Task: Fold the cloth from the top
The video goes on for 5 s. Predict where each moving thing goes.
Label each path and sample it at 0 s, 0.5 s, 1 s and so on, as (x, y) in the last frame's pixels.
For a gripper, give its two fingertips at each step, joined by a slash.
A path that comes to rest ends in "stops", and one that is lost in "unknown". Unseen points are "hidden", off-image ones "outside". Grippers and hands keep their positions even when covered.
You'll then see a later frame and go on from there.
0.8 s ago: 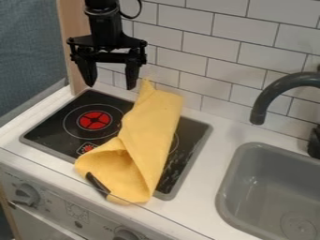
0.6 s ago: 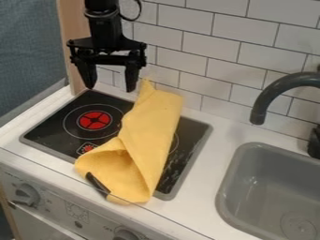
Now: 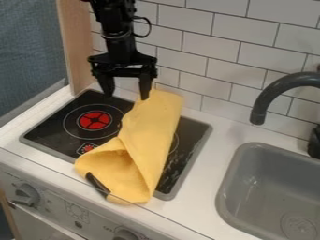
yellow cloth: (137, 146) (137, 146) (137, 147) (137, 147) (137, 147) (137, 146) (138, 139) (138, 147) (138, 156) (139, 164) (138, 164)
black robot gripper: (109, 97)/(145, 100) (120, 93)/(150, 96) (126, 96)/(150, 98) (131, 99)/(149, 100) (140, 100)/(146, 100) (141, 98)/(146, 98) (142, 70)/(146, 71) (136, 100)/(142, 102) (130, 130)/(137, 133) (124, 160)/(132, 164) (117, 160)/(135, 165)

